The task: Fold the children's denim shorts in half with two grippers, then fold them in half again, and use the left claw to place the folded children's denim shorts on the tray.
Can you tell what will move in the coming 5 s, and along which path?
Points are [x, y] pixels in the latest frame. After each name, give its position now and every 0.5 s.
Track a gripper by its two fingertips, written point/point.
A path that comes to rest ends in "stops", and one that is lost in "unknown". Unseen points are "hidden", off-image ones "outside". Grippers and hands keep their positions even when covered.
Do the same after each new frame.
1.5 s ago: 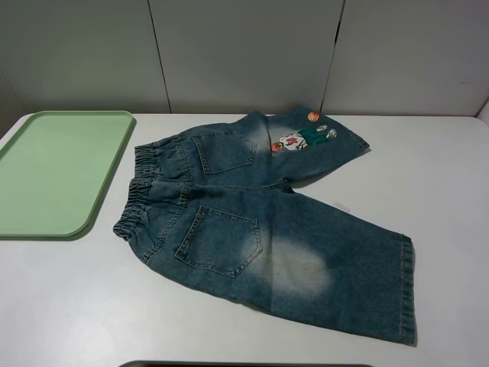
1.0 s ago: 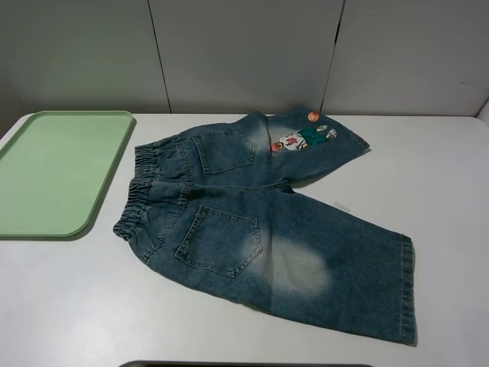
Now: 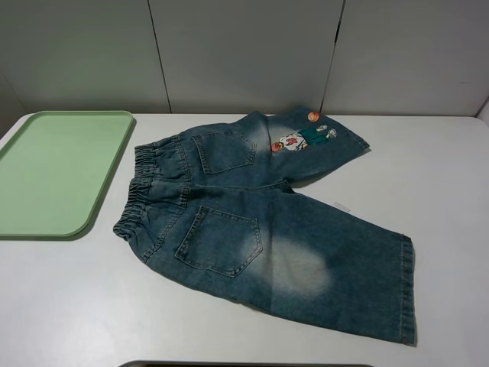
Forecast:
left gripper: outside outside outside outside [8, 188]/[0, 122] [81, 218]/[75, 147] [111, 223]/[106, 163] [133, 225]/[128, 178] [153, 227]/[149, 191] [156, 227]/[152, 193] [159, 221]/[153, 188]
right gripper: outside outside outside outside outside [455, 260]/[487, 180] [433, 275]/[457, 203] [409, 293]/[424, 229] [386, 309]/[392, 253] [374, 315]/[381, 260] [370, 324]/[378, 267]

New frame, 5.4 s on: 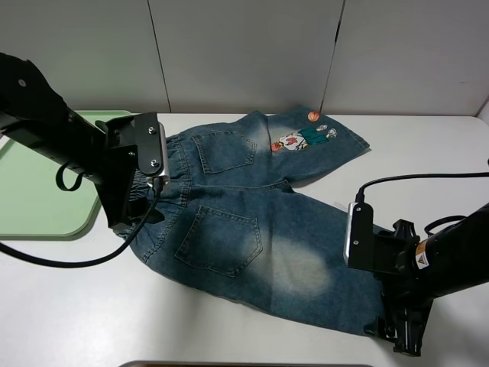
blue denim shorts: [269, 222] [266, 220] [264, 217] [261, 215] [261, 215] [261, 215] [261, 215] [262, 215] [263, 215] [258, 221] [241, 239]
left gripper: [164, 219]/[157, 187] [163, 219]/[156, 187] [163, 220]/[156, 188] [157, 226]/[154, 193] [133, 240]/[146, 203] [120, 244]/[141, 208] [125, 245]/[142, 217] [134, 242]/[144, 224] [140, 236]/[144, 229] [137, 255]/[140, 250] [97, 298]/[101, 293]
right gripper: [364, 330]/[371, 274] [364, 316]/[369, 278] [363, 302]/[366, 281] [363, 291]/[364, 284] [363, 291]/[364, 284] [363, 291]/[364, 284] [363, 291]/[364, 284] [363, 291]/[364, 284] [362, 291]/[363, 284] [367, 289]/[368, 282] [396, 291]/[396, 284]

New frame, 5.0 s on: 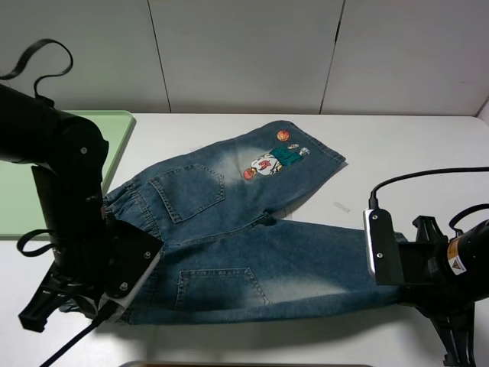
blue denim shorts: [241, 240] [236, 228] [231, 216] [221, 208] [214, 201] [208, 194] [204, 191] stops
left gripper: [98, 300]/[102, 295] [92, 277]/[96, 273] [86, 254]/[90, 251] [83, 231]/[87, 228] [79, 221]/[83, 218] [76, 212]/[79, 208] [71, 206]/[75, 203] [70, 205]/[75, 202] [65, 208]/[80, 199] [67, 194]/[78, 188] [73, 184]/[83, 176]
right gripper: [397, 295]/[397, 288] [380, 243]/[379, 236] [362, 190]/[360, 184] [339, 161]/[339, 156] [324, 145]/[324, 140] [309, 128]/[309, 124] [303, 121]/[302, 116] [304, 134]/[304, 129] [299, 147]/[294, 129] [282, 132]/[278, 113] [270, 117]/[261, 98]

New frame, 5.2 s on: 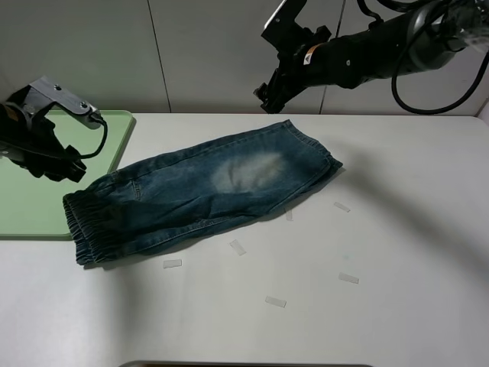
left gripper: [75, 181]/[85, 172] [62, 119]/[72, 105] outside outside outside outside outside outside outside outside outside
right gripper: [267, 112]/[255, 93] [290, 58]/[270, 37] outside outside outside outside outside outside outside [349, 67]/[439, 52] [318, 92]/[389, 81]

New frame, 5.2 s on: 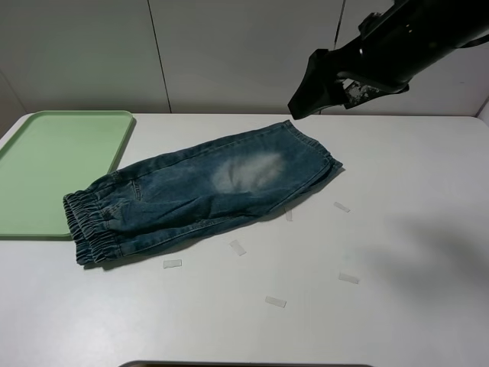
blue denim shorts: [204, 190] [204, 190] [204, 190] [204, 190] [204, 191] [204, 192] [204, 194] [236, 193] [283, 191] [281, 192] [268, 193]
right gripper: [292, 114]/[346, 106] [286, 120]/[327, 115] [285, 129]/[317, 125] [297, 143]/[329, 136] [300, 156]/[329, 150] [306, 162]/[324, 157] [312, 167]/[319, 163] [345, 169]/[350, 167] [395, 176]/[400, 174] [373, 175]/[378, 172] [337, 171]/[342, 169]

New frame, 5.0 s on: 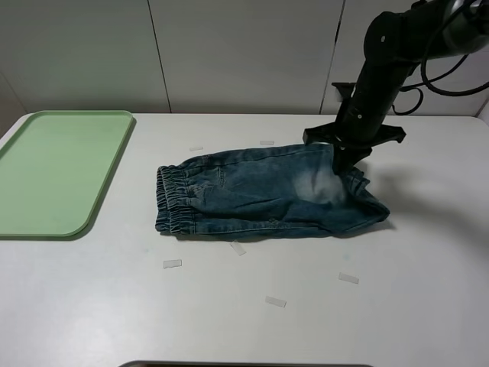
blue denim shorts: [268, 193] [259, 194] [251, 195] [244, 195] [241, 195] stops
right gripper: [337, 171]/[342, 169] [294, 171]/[299, 168] [264, 174]/[270, 172] [235, 177]/[240, 175] [212, 181]/[219, 178] [193, 185]/[204, 181] [174, 190]/[189, 185] [168, 186]/[185, 181] [240, 167]/[254, 163] [354, 139]/[363, 137] [468, 111]/[472, 111]

